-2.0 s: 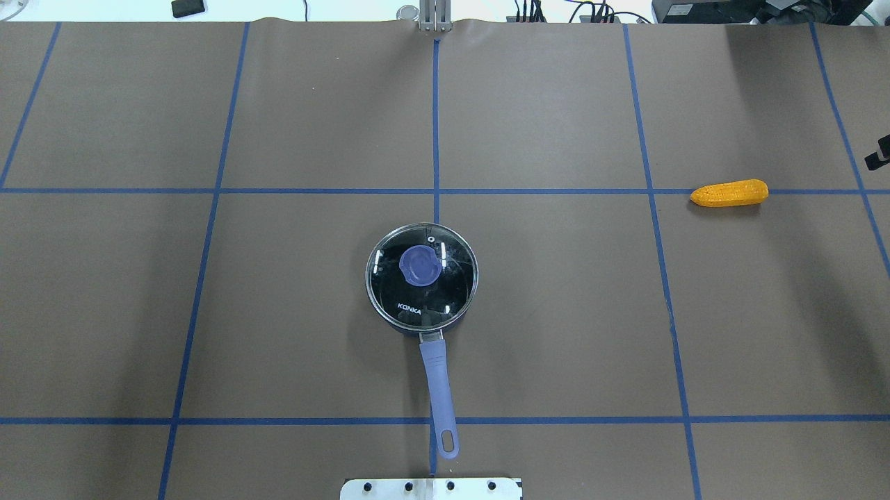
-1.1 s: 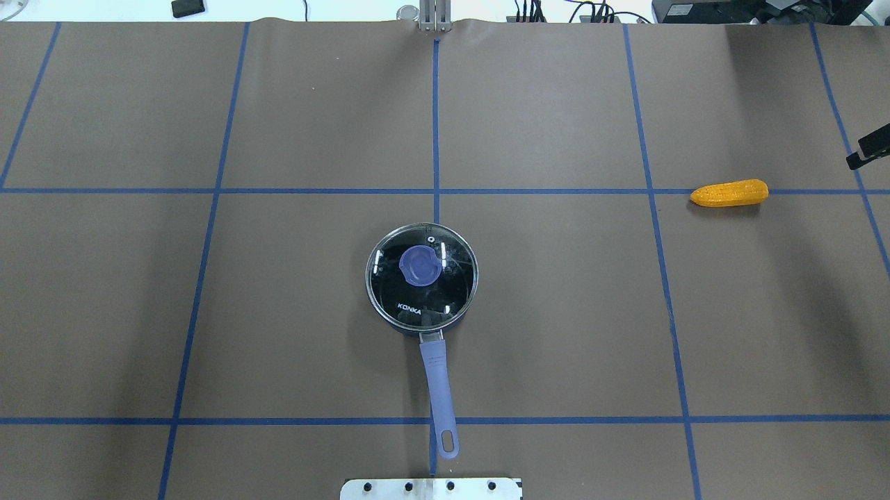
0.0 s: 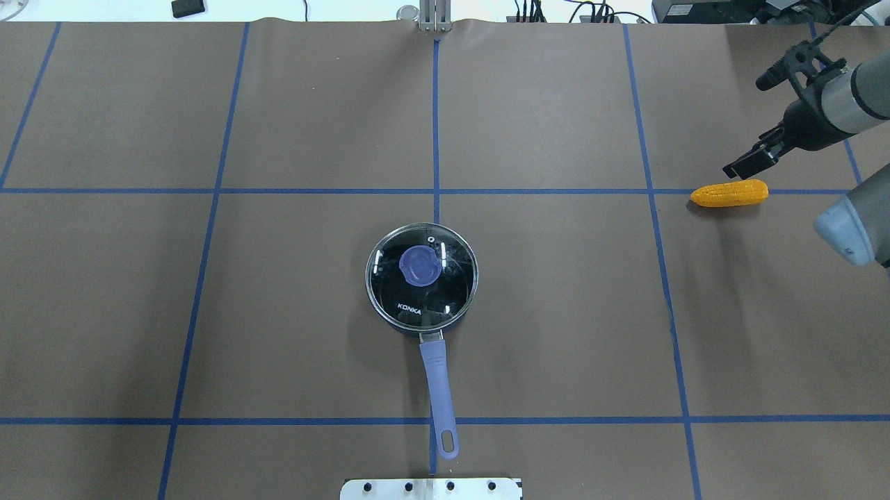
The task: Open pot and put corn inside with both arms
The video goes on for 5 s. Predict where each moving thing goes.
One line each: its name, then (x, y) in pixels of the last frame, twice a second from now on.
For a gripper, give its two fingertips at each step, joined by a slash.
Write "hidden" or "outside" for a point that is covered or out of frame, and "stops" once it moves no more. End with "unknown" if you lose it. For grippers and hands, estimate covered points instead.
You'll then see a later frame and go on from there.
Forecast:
yellow corn cob: (730, 194) (730, 194) (730, 194) (730, 194) (730, 194) (730, 194) (730, 194) (729, 194) (726, 188) (723, 166) (720, 145)
robot's left gripper: outside outside outside outside outside outside outside (37, 128)/(103, 99) (89, 143)/(155, 115) (155, 153)/(219, 125) (259, 181)/(319, 152)
robot's right gripper: (728, 171)/(762, 142) (720, 178)/(749, 143) (733, 180)/(754, 140) (737, 194)/(754, 153) (723, 202)/(736, 161) (716, 204)/(728, 164) (720, 208)/(730, 169) (718, 206)/(726, 174) (715, 197)/(719, 180) (710, 182)/(715, 166) (705, 145)/(714, 132)

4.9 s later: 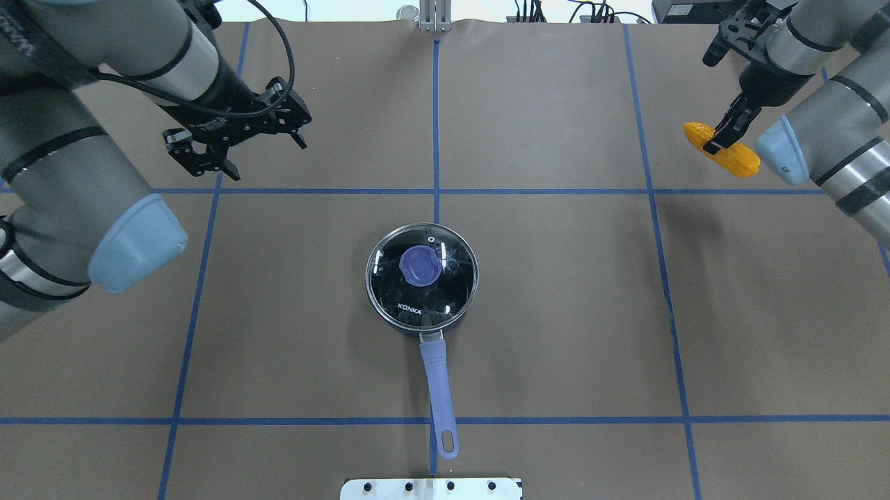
yellow corn cob: (722, 149) (716, 134) (715, 132) (715, 132) (715, 132) (716, 132) (716, 131) (714, 128) (692, 127) (637, 130) (581, 133)
glass lid with blue knob: (421, 276) (421, 276) (421, 276) (422, 276) (423, 276) (425, 276) (424, 276) (419, 275) (385, 275) (303, 277) (221, 278)
robot's left gripper: (240, 173)/(301, 144) (316, 215)/(373, 187) (360, 245)/(415, 219) (386, 267)/(439, 243) (398, 274)/(451, 251) (400, 273)/(450, 252) (406, 272)/(444, 255) (404, 272)/(438, 257) (376, 270)/(414, 256) (282, 275)/(323, 266) (192, 271)/(233, 267)
robot's right gripper: (707, 151)/(715, 137) (700, 134)/(711, 122) (698, 132)/(709, 120) (699, 132)/(710, 120) (699, 133)/(710, 121) (700, 132)/(711, 121) (700, 132)/(711, 121) (699, 132)/(711, 120) (690, 120)/(703, 110) (635, 106)/(652, 99) (564, 118)/(584, 115)

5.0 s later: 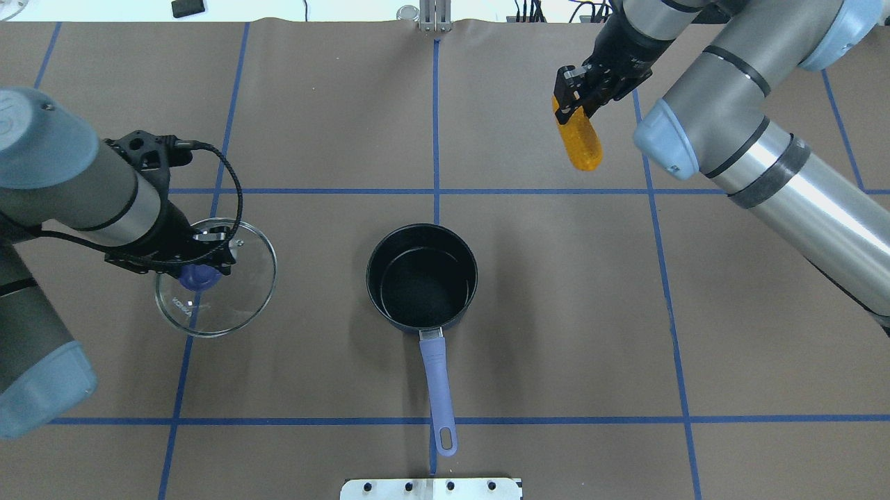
yellow corn cob: (577, 133) (493, 178) (429, 226) (410, 261) (418, 270) (423, 270) (410, 284) stops
glass lid with blue knob: (216, 278) (117, 275) (84, 280) (75, 279) (75, 279) (75, 279) (75, 280) (83, 278) (95, 273) (106, 269) (107, 268)
robot's left gripper: (185, 271)/(226, 267) (84, 267)/(124, 267) (45, 271)/(85, 274) (41, 272)/(79, 275) (40, 271)/(78, 274) (41, 271)/(79, 274) (41, 272)/(78, 275) (50, 270)/(85, 274) (65, 265)/(99, 269) (75, 261)/(108, 264) (77, 259)/(110, 262)
robot's right gripper: (559, 121)/(580, 117) (480, 159)/(503, 157) (411, 205)/(436, 204) (396, 242)/(420, 239) (402, 254)/(426, 250) (409, 253)/(431, 248) (395, 236)/(439, 227) (477, 174)/(529, 163) (586, 147)/(630, 131) (606, 151)/(648, 135) (607, 152)/(649, 136)

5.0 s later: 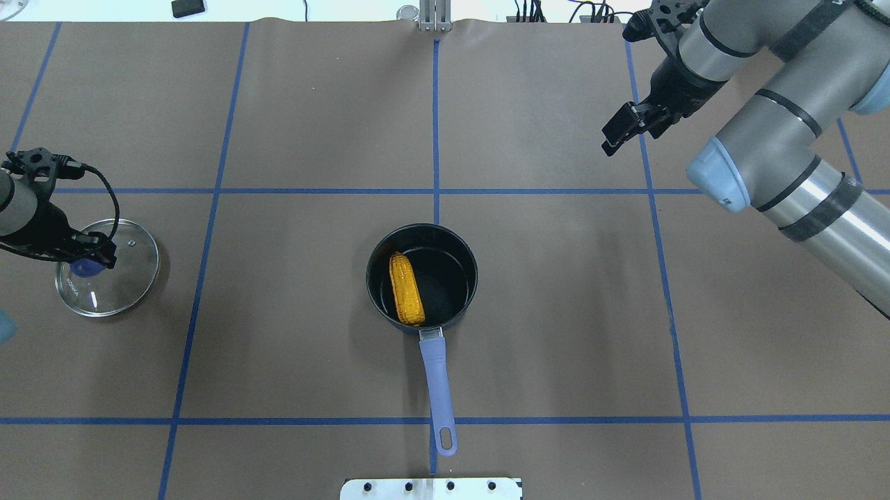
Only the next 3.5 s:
robot's left gripper: (77, 259)/(110, 262) (75, 257)/(114, 261) (55, 251)/(103, 258) outside/(1, 247) outside outside outside outside
robot's right gripper: (607, 152)/(649, 136) (607, 151)/(649, 136) (630, 146)/(673, 131) (707, 149)/(750, 139) (810, 171)/(855, 166) (861, 173)/outside (883, 173)/outside (885, 173)/outside

